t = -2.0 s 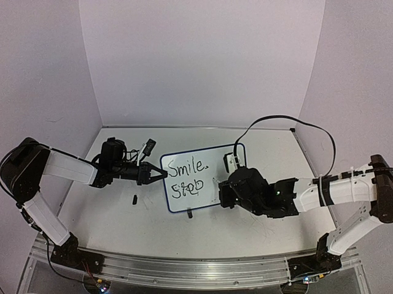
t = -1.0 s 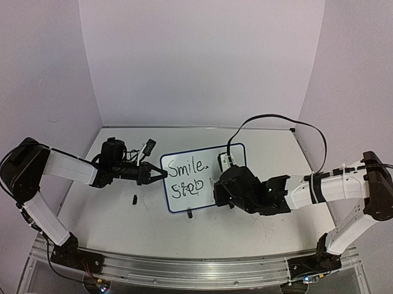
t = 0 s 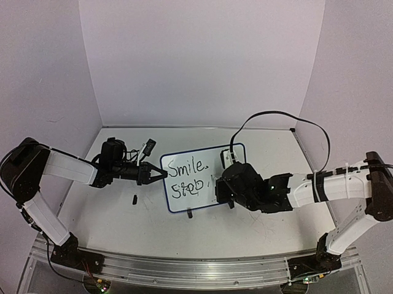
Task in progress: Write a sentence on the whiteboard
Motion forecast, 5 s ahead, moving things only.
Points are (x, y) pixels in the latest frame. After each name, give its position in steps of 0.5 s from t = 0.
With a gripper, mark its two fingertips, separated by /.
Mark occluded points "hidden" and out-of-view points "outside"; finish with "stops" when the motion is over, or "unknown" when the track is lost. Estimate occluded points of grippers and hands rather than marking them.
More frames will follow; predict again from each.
whiteboard marker: (220, 181) (218, 181) (217, 191) (218, 193) (218, 191) (218, 187) (221, 188) (224, 190) (227, 190) (229, 186) (229, 186)
right gripper: (219, 179)/(217, 182) (217, 179)/(215, 183) (215, 189)/(213, 192) (215, 191)/(214, 194) (216, 190)/(214, 193) (216, 185)/(214, 189) (218, 186)/(217, 189) (221, 188)/(220, 191) (224, 188)/(222, 191) (228, 184)/(226, 187) (227, 184)/(226, 187)

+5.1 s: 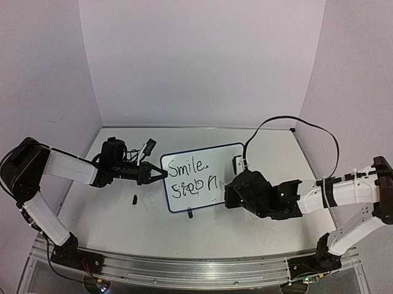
whiteboard marker: (228, 186) (229, 184) (227, 184) (227, 189) (230, 187) (229, 182) (229, 179) (231, 179) (232, 178) (233, 182) (233, 187)
right gripper: (227, 184)/(225, 187) (227, 182)/(226, 185) (225, 182)/(223, 185) (225, 187)/(223, 190) (228, 185)/(226, 188) (227, 180)/(225, 183) (226, 177)/(225, 180) (229, 177)/(227, 180) (231, 176)/(229, 180) (231, 180)/(229, 183) (231, 184)/(230, 187)

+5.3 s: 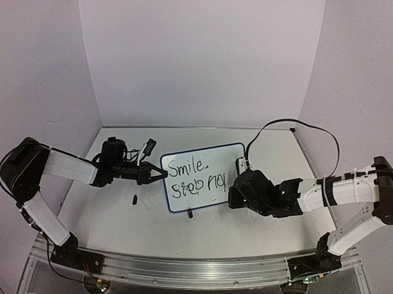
whiteboard marker: (233, 189) (233, 180) (233, 180) (237, 182) (239, 184) (241, 186) (242, 185) (242, 184) (239, 184) (236, 183) (239, 181)
right gripper: (232, 186)/(230, 189) (232, 178)/(230, 181) (231, 178)/(229, 181) (234, 180)/(232, 183) (237, 181)/(235, 185) (239, 183)/(237, 186) (240, 183)/(238, 186) (240, 182)/(238, 185) (237, 182)/(236, 185) (234, 181)/(232, 184) (237, 179)/(235, 182)

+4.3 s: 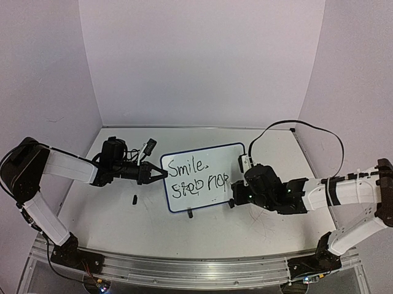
whiteboard marker: (235, 184) (238, 182) (240, 180) (240, 184) (242, 180) (243, 173) (242, 175) (241, 178) (243, 190) (242, 185) (243, 181)
right gripper: (233, 183)/(232, 186) (236, 180)/(234, 183) (237, 178)/(235, 181) (238, 182)/(236, 185) (240, 179)/(238, 182) (241, 171)/(239, 174) (240, 173)/(238, 176) (239, 176)/(237, 179) (241, 189)/(239, 192) (240, 183)/(238, 186) (241, 178)/(239, 181)

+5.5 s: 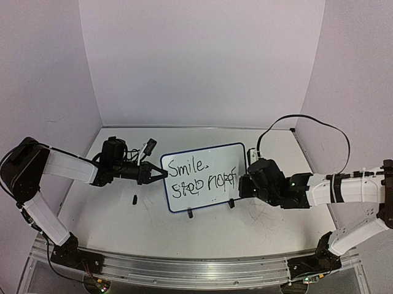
whiteboard marker: (244, 178) (245, 177) (244, 179) (244, 181) (247, 185) (247, 183) (247, 180) (247, 178) (248, 181) (249, 179) (250, 171)
right gripper: (242, 176)/(240, 179) (242, 175)/(241, 178) (242, 177)/(240, 180) (242, 179)/(240, 182) (244, 182)/(242, 185) (245, 180)/(243, 183) (245, 178)/(243, 181) (245, 176)/(243, 179) (245, 178)/(244, 182) (247, 176)/(245, 180) (247, 169)/(246, 172)

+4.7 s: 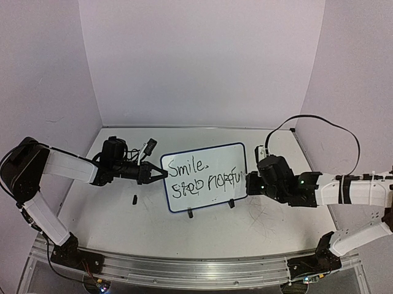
whiteboard marker: (250, 176) (249, 166) (249, 170) (250, 176) (251, 183) (253, 184) (253, 185) stops
right gripper: (248, 174)/(246, 177) (247, 164)/(245, 167) (247, 168)/(245, 171) (248, 175)/(246, 178) (249, 181)/(247, 184) (250, 182)/(249, 185) (251, 183)/(249, 186) stops

